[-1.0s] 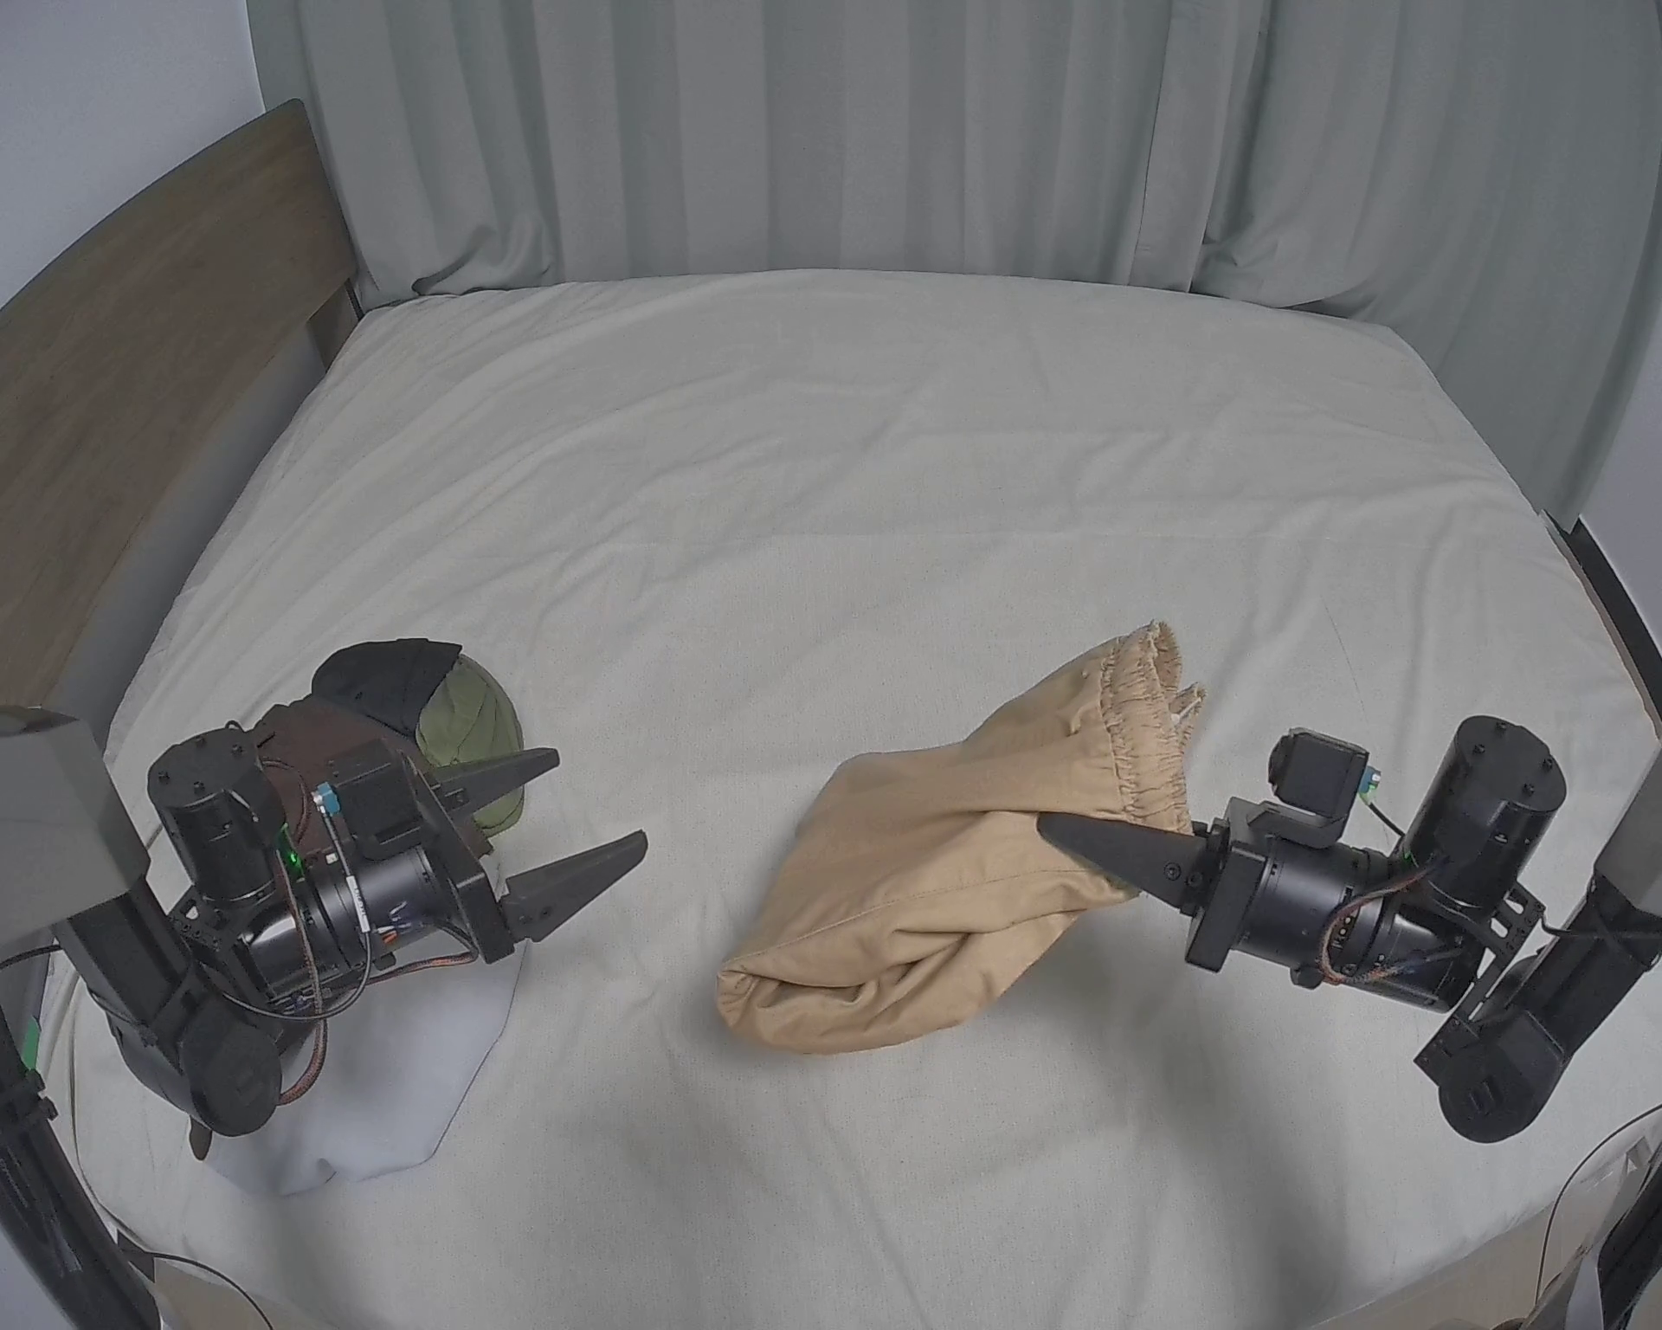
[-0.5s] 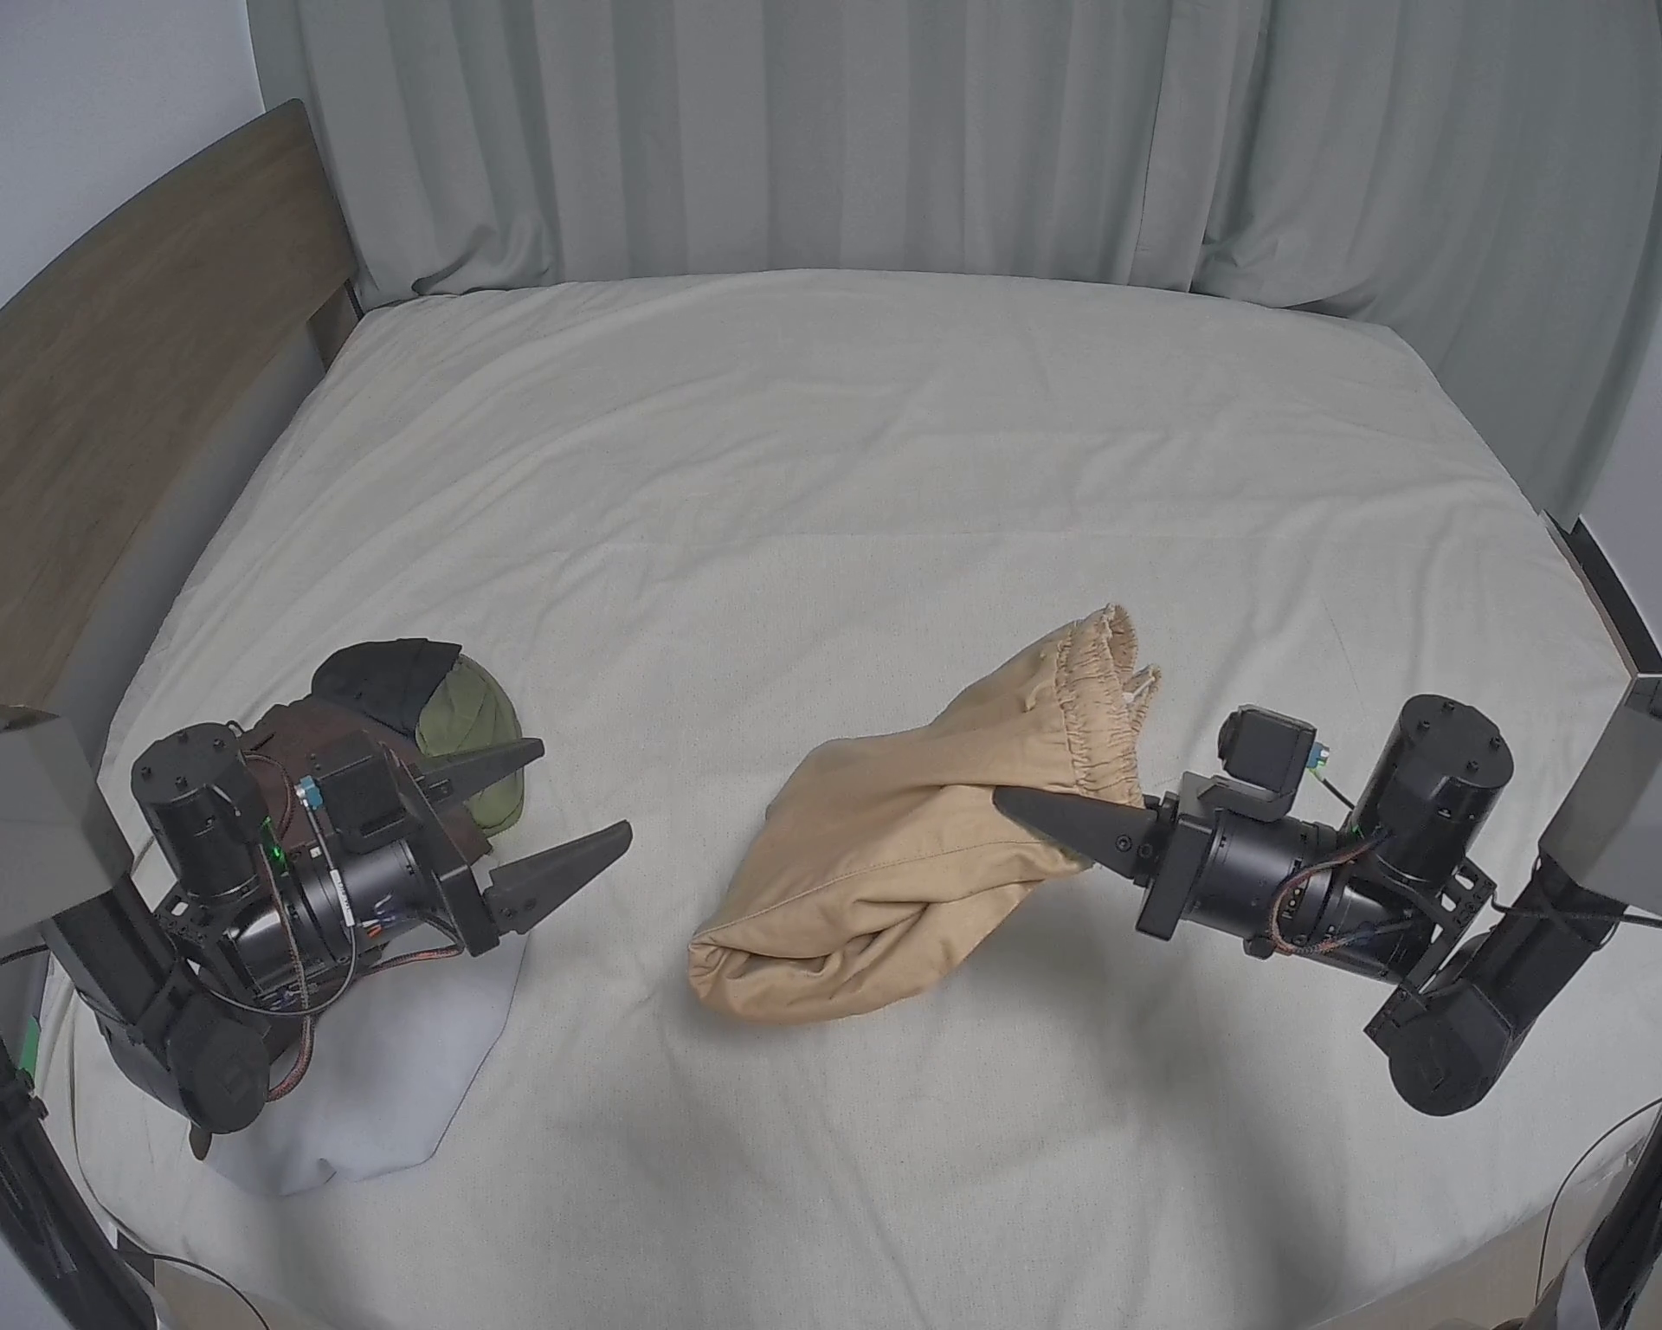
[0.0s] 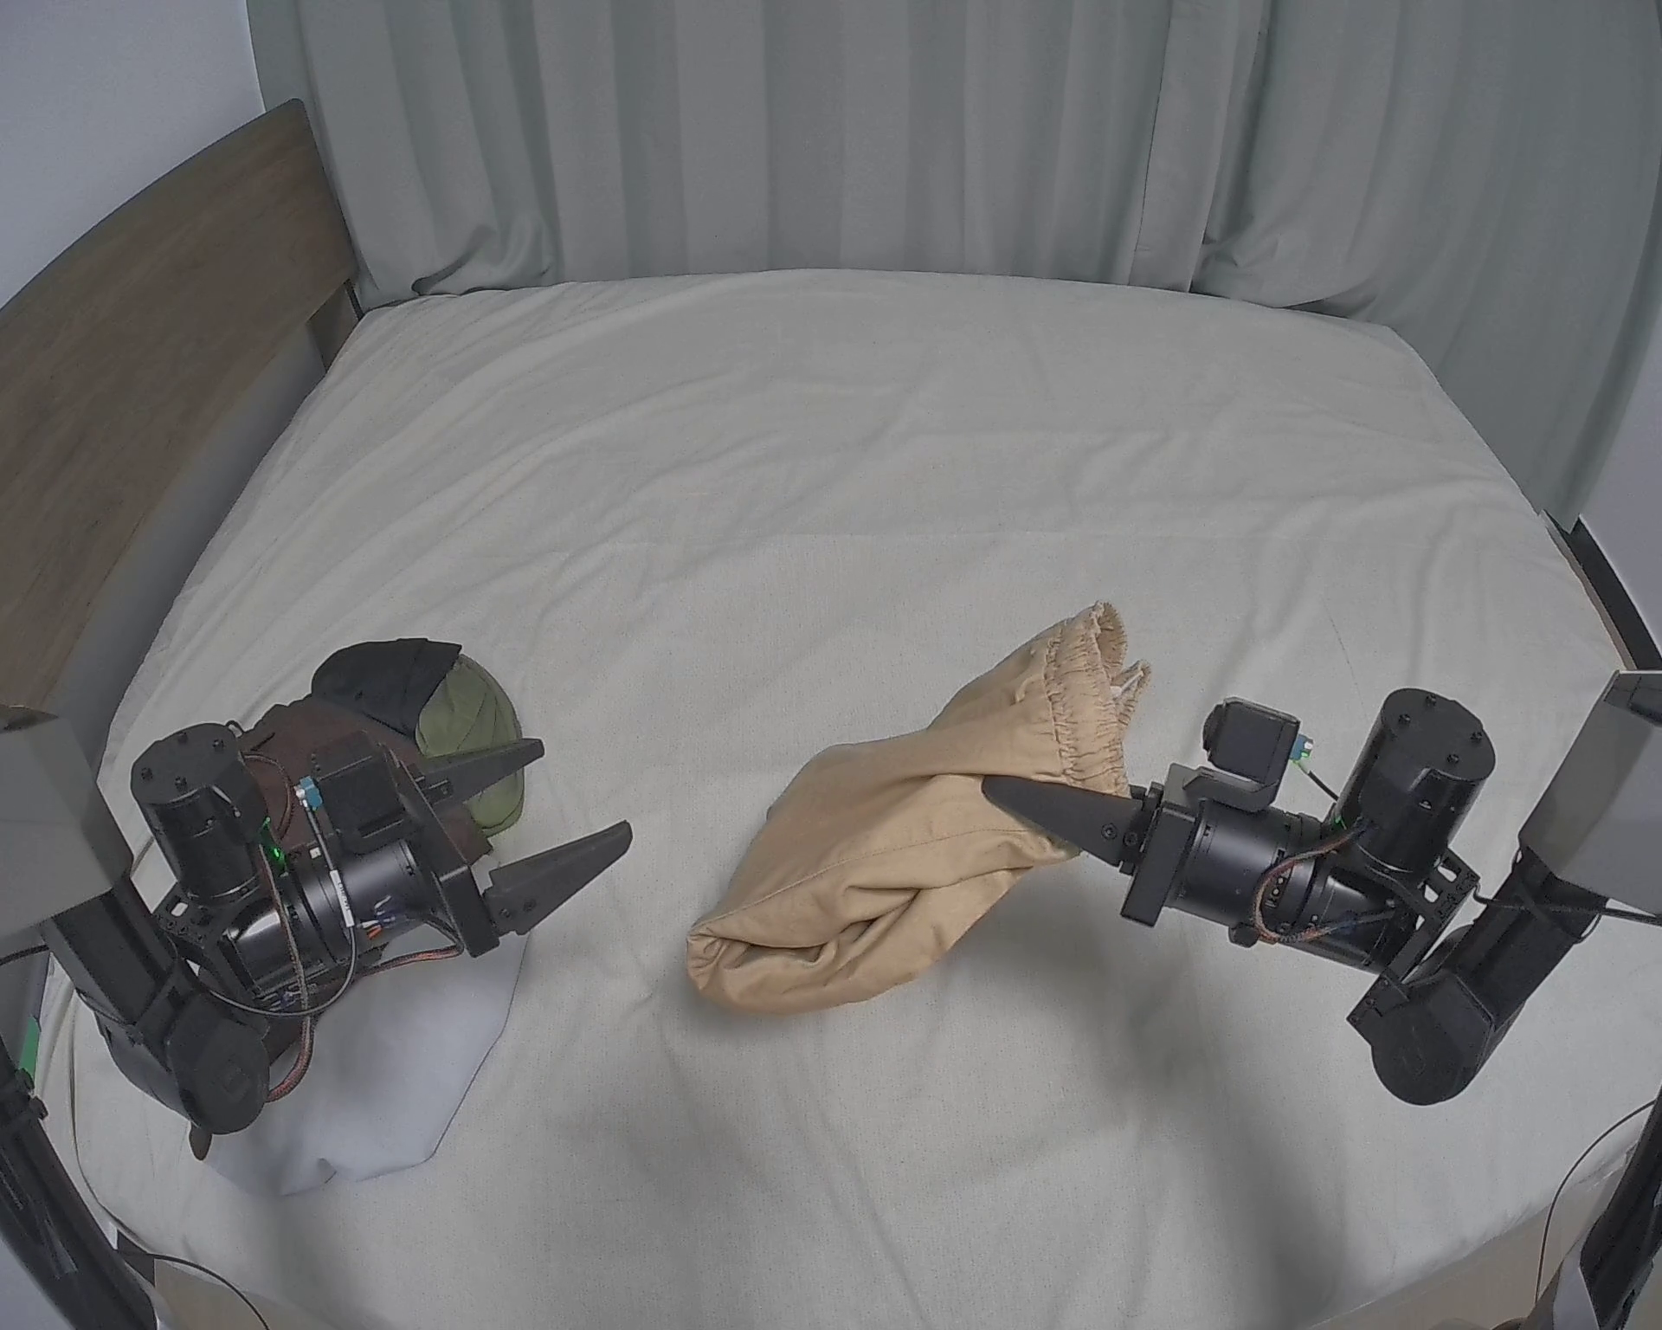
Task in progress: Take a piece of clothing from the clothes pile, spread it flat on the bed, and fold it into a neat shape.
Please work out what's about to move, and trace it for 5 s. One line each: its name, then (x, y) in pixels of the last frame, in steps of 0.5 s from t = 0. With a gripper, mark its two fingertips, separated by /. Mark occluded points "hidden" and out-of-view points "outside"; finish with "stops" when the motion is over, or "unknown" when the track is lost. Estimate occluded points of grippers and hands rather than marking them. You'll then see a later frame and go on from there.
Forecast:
tan shorts: (919, 818) (909, 774) (893, 712) (882, 632) (883, 586) (903, 584) (901, 685) (910, 724) (912, 736) stops
robot's right gripper: (990, 773)/(999, 766) (982, 720)/(990, 717) (968, 645)/(976, 645) (949, 558)/(957, 562) (932, 520)/(940, 525) (951, 525)/(959, 531) (966, 673)/(975, 676) (978, 761)/(987, 763) (958, 781)/(1002, 786) (1044, 785)/(1093, 788) (1034, 725)/(1084, 728)

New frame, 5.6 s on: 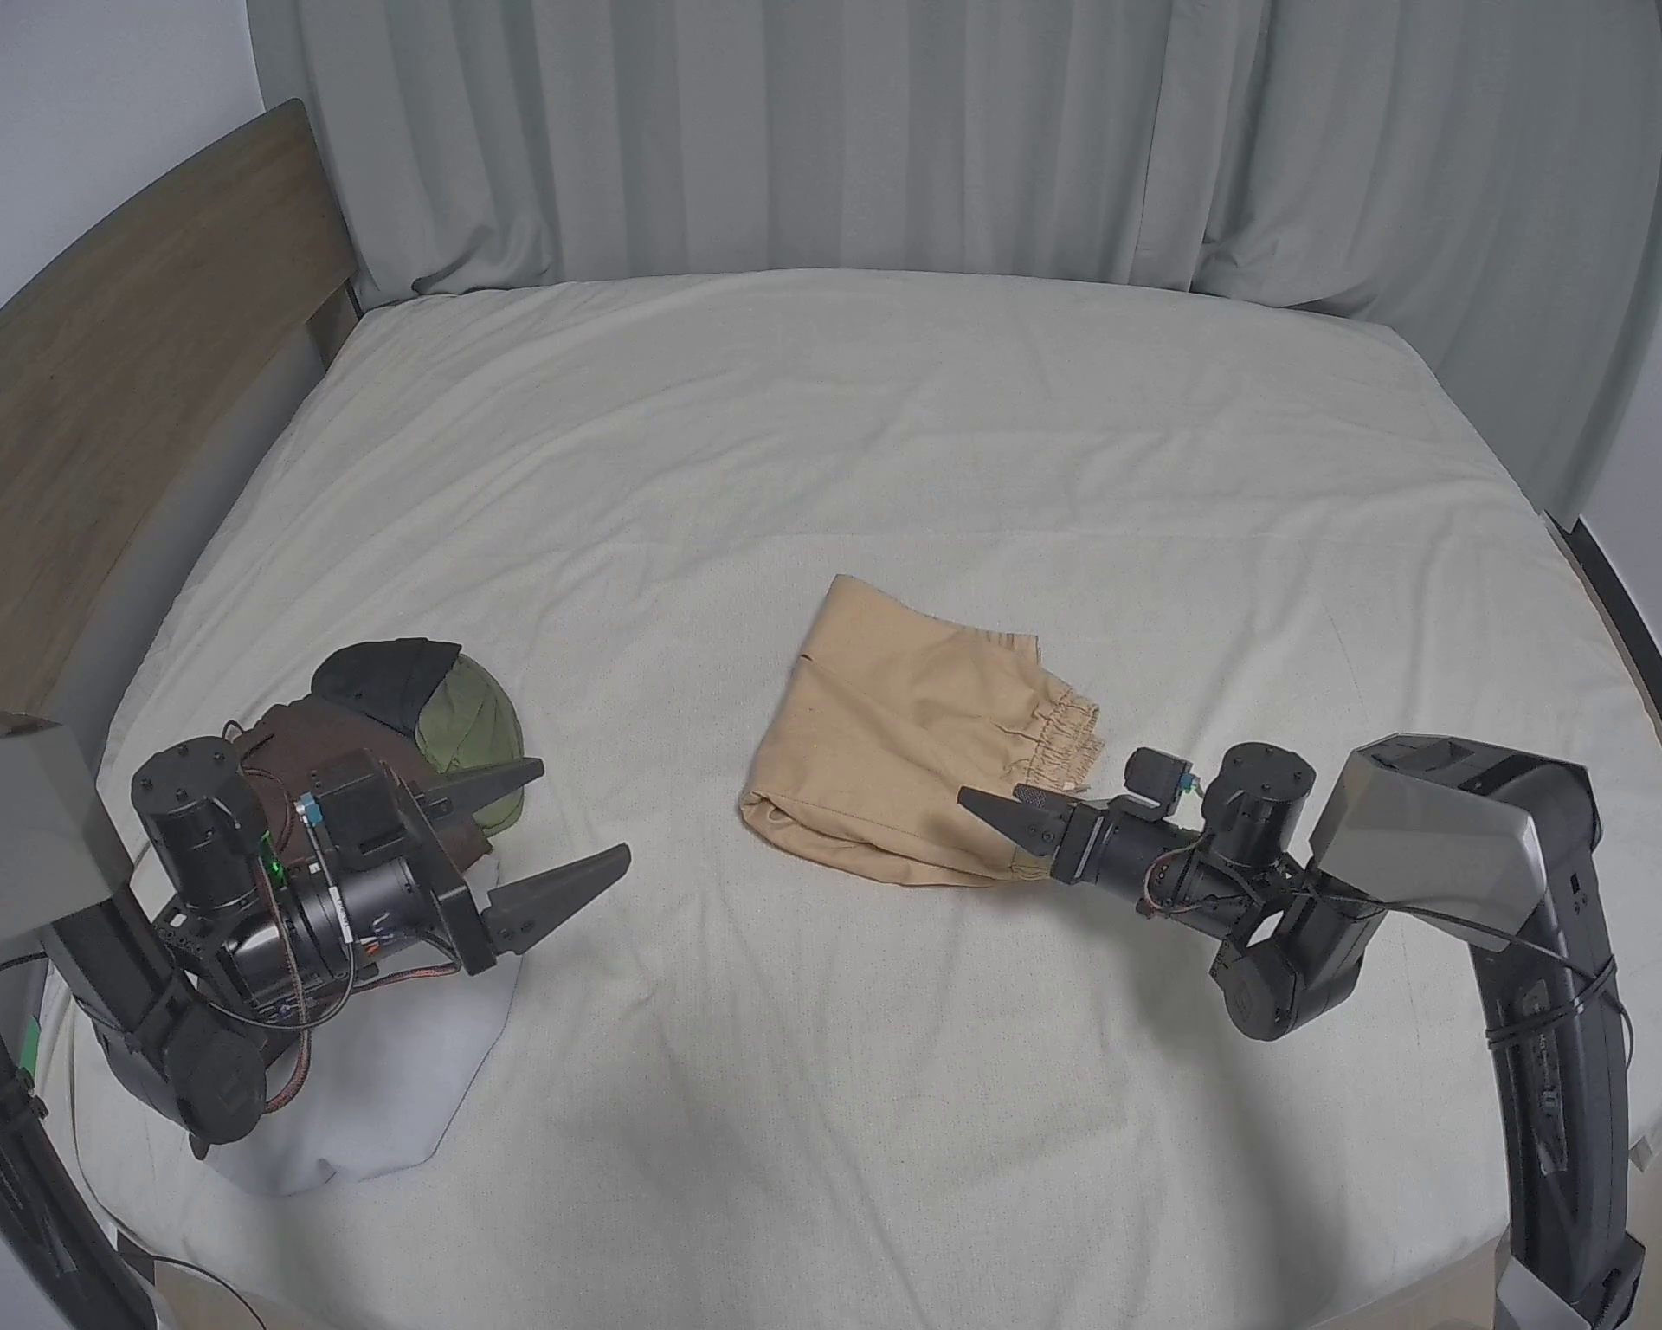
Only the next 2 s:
robot's left gripper: (542, 771)/(624, 857) (555, 765)/(638, 861) (637, 810)/(741, 1046) (295, 853)/(368, 1100) (143, 1024)/(235, 1205)
robot's right gripper: (966, 789)/(1020, 787) (984, 758)/(1040, 752) (1182, 634)/(1260, 587) (1542, 718)/(1575, 631) (1561, 1077)/(1631, 959)

